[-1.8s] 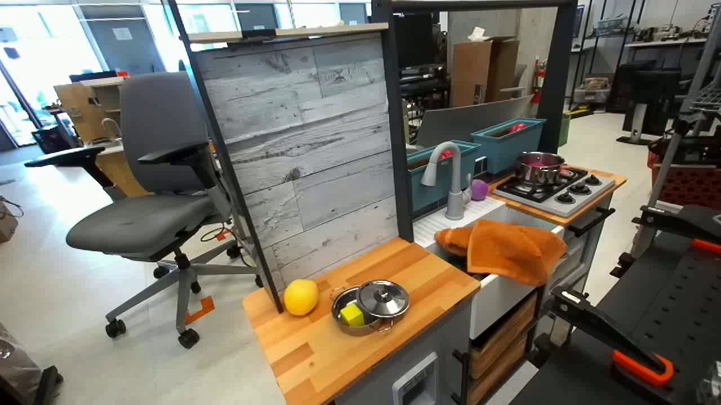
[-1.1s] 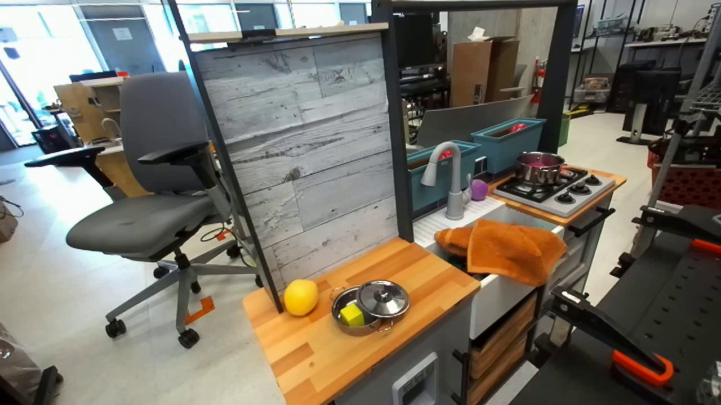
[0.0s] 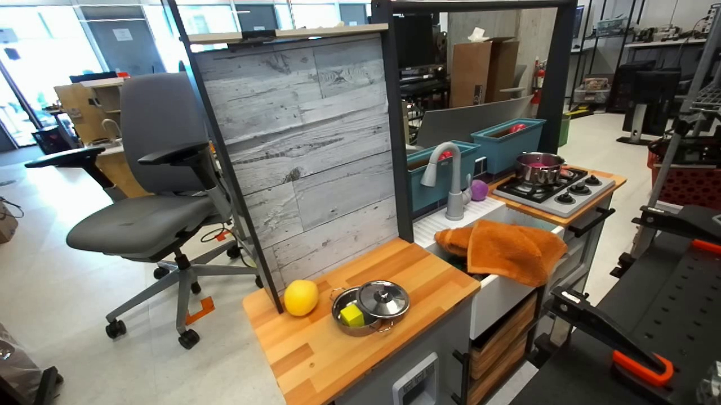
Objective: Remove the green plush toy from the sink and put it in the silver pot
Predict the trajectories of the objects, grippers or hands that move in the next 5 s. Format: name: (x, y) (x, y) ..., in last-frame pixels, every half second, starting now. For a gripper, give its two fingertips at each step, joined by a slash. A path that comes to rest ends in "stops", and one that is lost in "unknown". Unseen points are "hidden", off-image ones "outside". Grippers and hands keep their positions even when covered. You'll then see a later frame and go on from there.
gripper: outside outside outside outside outside (508, 53)/(460, 30) (510, 106)/(471, 84) (529, 128)/(495, 108) (520, 162)/(486, 146) (506, 177)/(477, 160) (520, 196)/(488, 184)

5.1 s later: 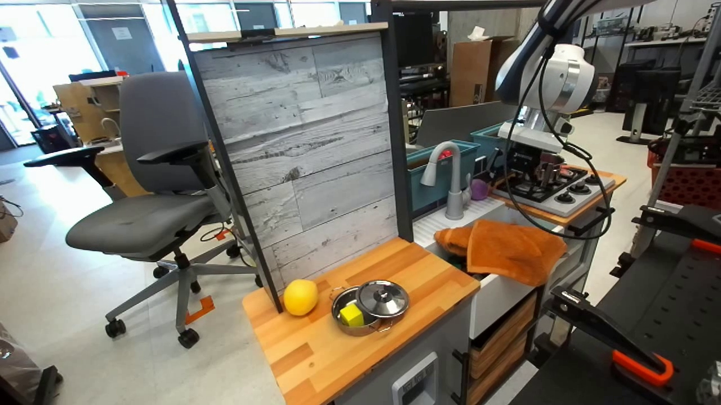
gripper: (528, 198)/(495, 188) (555, 209)/(515, 209) (518, 218)/(484, 213) (523, 217)/(494, 209) (548, 221)/(518, 216) (538, 239)/(507, 233) (528, 248)/(499, 242) (517, 235)/(506, 232) (521, 221)/(521, 220) (539, 222)/(521, 218) (552, 227)/(519, 221)

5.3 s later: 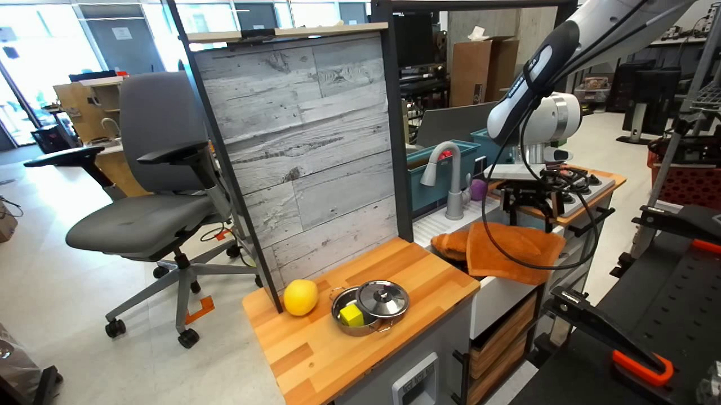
gripper: (549, 231)/(516, 226) (543, 228)/(513, 222) (545, 228)/(516, 221) (552, 235)/(521, 232) (547, 228)/(516, 224) (542, 224)/(513, 218) (539, 227)/(509, 221) (537, 227)/(509, 222) (531, 235)/(518, 233) (526, 234)/(525, 234) (530, 216)/(530, 216)

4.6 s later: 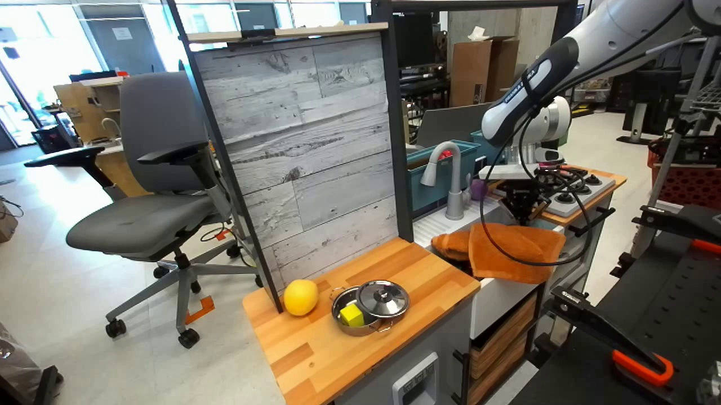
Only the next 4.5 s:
green plush toy: hidden hidden (505, 178) (502, 147) (523, 128) (544, 126) (568, 146) (549, 129) (531, 141) (533, 152)
gripper: (527, 233)/(526, 233) (530, 208)/(530, 208) (507, 168)/(506, 168) (505, 140)/(505, 140) (528, 117)/(527, 117) (543, 121)/(543, 121) (570, 144)/(569, 143) (547, 123)/(547, 122) (531, 128)/(531, 126) (525, 131)/(522, 115)

